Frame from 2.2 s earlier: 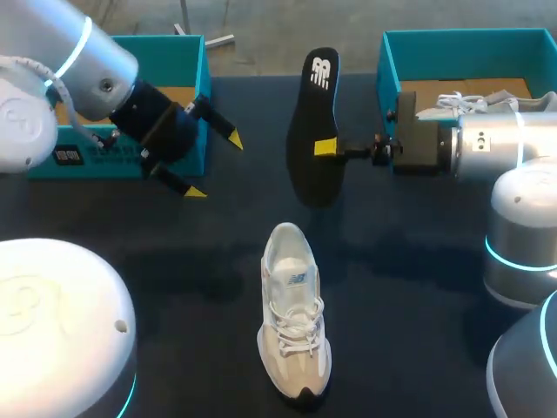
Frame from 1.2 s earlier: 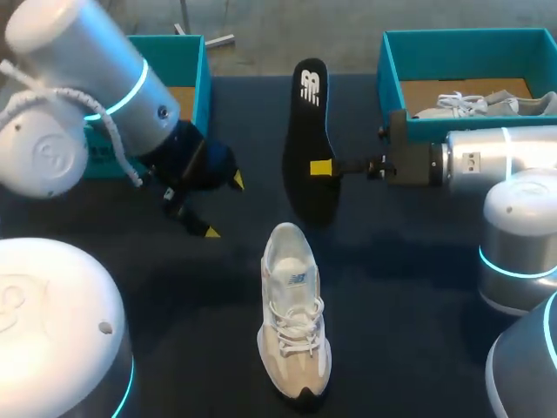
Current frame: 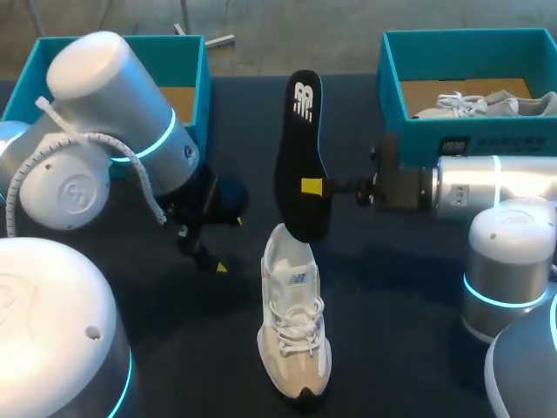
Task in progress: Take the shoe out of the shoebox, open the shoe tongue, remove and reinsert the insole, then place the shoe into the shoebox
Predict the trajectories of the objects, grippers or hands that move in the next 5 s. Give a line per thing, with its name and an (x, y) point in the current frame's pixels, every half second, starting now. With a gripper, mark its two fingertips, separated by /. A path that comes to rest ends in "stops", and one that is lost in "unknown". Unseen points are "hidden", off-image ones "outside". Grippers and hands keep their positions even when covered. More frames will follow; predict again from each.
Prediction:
black insole: (303, 162) (298, 166) (294, 169) (289, 174) (288, 176) (287, 183) (286, 191) (286, 194) (284, 200) (282, 206) (282, 214)
robot's left gripper: (235, 227)/(223, 268) (239, 233)/(228, 274) (241, 239)/(233, 281) (248, 248)/(240, 290) stops
robot's right gripper: (302, 186)/(302, 186) (297, 190)/(298, 190) (294, 194)/(294, 194) (287, 200)/(287, 200) (287, 200)/(287, 200) (287, 208)/(287, 208) (285, 216)/(285, 215) (285, 220)/(285, 219) (280, 228)/(280, 227) (283, 233)/(283, 233) (283, 242)/(283, 241)

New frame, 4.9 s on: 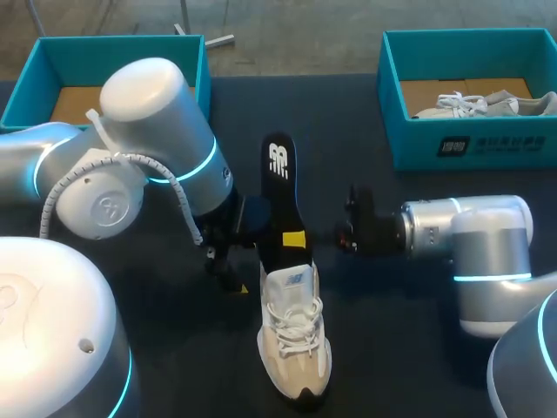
black insole: (282, 212) (282, 219) (283, 225) (285, 235) (285, 240) (284, 239) (284, 235) (285, 233) (285, 232) (287, 242) (289, 252)
robot's right gripper: (283, 240)/(283, 240) (282, 244)/(282, 244) (284, 249)/(284, 249) (286, 261)/(286, 261) (285, 266)/(285, 266) (283, 266)/(283, 264) (279, 258)/(279, 256) (278, 248)/(278, 246) (278, 241)/(278, 240) (281, 256)/(281, 256) (281, 265)/(281, 265)

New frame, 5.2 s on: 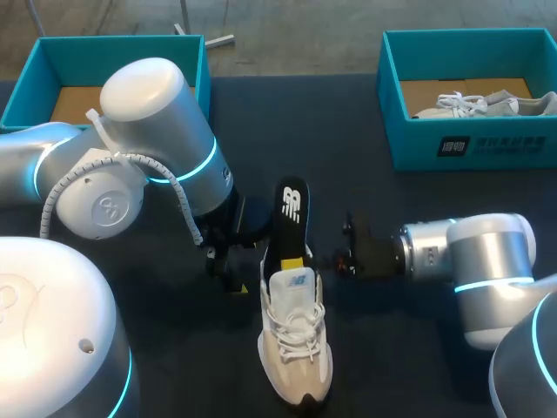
black insole: (290, 256) (290, 254) (291, 253) (292, 257) (293, 267) (294, 271) (294, 273) (294, 275) (294, 280) (294, 288) (296, 286)
robot's right gripper: (281, 267)/(281, 267) (279, 263)/(280, 260) (277, 253)/(277, 250) (278, 249)/(278, 249) (280, 266)/(280, 266) (277, 268)/(278, 265) (278, 254)/(279, 250) (286, 250)/(287, 247) (283, 262)/(283, 262) (281, 269)/(282, 269) (283, 258)/(285, 255)

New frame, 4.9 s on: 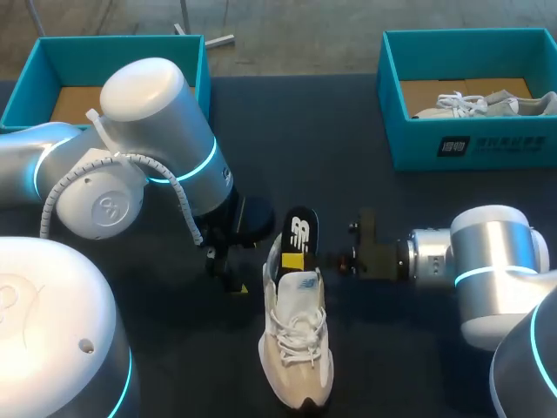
black insole: (296, 286) (296, 286) (294, 301) (296, 306) (297, 302) (297, 300) (296, 305) (295, 311) (295, 312) (295, 312) (295, 318)
robot's right gripper: (282, 260)/(284, 258) (287, 252)/(288, 251) (281, 269)/(282, 268) (284, 271)/(285, 270) (285, 261)/(288, 257) (293, 256)/(296, 254) (292, 264)/(293, 263) (287, 274)/(287, 274) (286, 268)/(291, 263) (287, 258)/(291, 253) (288, 262)/(289, 262)

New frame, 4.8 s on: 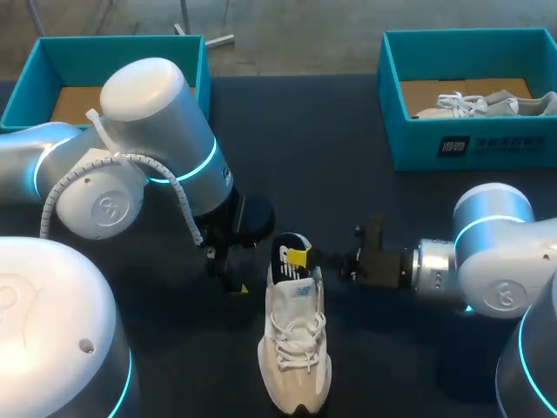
black insole: (294, 313) (295, 326) (295, 324) (295, 324) (295, 329) (296, 324) stops
robot's left gripper: (250, 249)/(243, 289) (250, 249)/(243, 289) (250, 249)/(243, 289) (250, 249)/(243, 289) (250, 249)/(243, 289) (250, 249)/(243, 289) (250, 249)/(243, 289) (250, 249)/(243, 289) (250, 249)/(243, 289) (250, 249)/(243, 289) (246, 236)/(237, 276)
robot's right gripper: (286, 256)/(287, 256) (291, 271)/(292, 271) (285, 266)/(291, 262) (290, 257)/(291, 257) (290, 269)/(291, 268) (282, 264)/(293, 257) (284, 263)/(299, 252) (291, 263)/(307, 254) (300, 259)/(319, 249) (313, 252)/(336, 241) (324, 249)/(347, 241)

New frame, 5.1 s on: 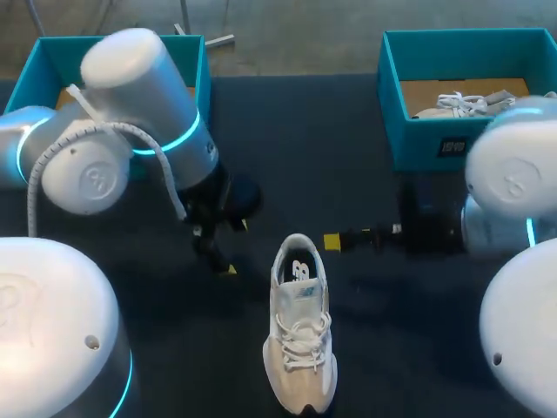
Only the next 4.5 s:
robot's left gripper: (241, 231)/(232, 271) (220, 218)/(210, 257) (196, 206)/(182, 243) (188, 203)/(174, 240) (192, 206)/(178, 243) (192, 203)/(178, 241) (186, 202)/(172, 239) (185, 201)/(170, 238) stops
robot's right gripper: (324, 244)/(349, 239) (332, 233)/(362, 235) (328, 234)/(366, 233) (324, 229)/(363, 221) (319, 237)/(354, 232) (325, 237)/(353, 233) (317, 238)/(340, 232) (332, 234)/(356, 232) (323, 228)/(357, 232) (311, 241)/(344, 235)

